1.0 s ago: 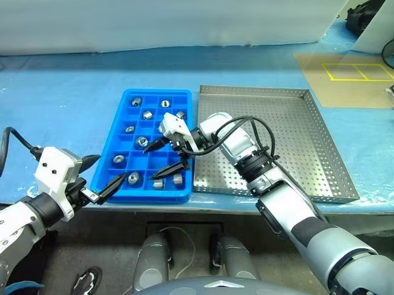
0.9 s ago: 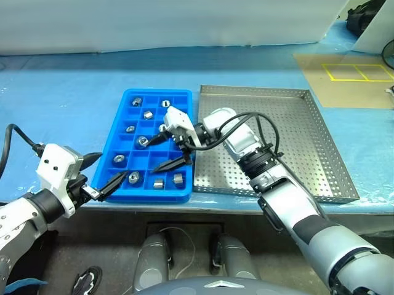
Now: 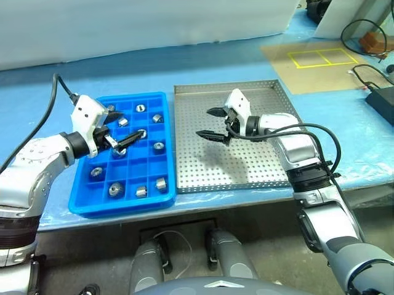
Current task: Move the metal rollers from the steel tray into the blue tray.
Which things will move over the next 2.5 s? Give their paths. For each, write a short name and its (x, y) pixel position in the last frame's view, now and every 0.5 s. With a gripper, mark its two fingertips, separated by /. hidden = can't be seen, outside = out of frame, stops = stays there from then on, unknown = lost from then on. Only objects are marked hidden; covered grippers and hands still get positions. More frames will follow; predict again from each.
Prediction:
left gripper: (123, 114)/(143, 132) (98, 102)/(124, 115) (108, 100)/(134, 112) (113, 105)/(138, 117) (114, 106)/(141, 117) (114, 102)/(142, 114)
right gripper: (206, 111)/(196, 133) (208, 104)/(194, 122) (200, 100)/(187, 118) (196, 97)/(183, 116) (193, 94)/(179, 113) (190, 93)/(176, 111)

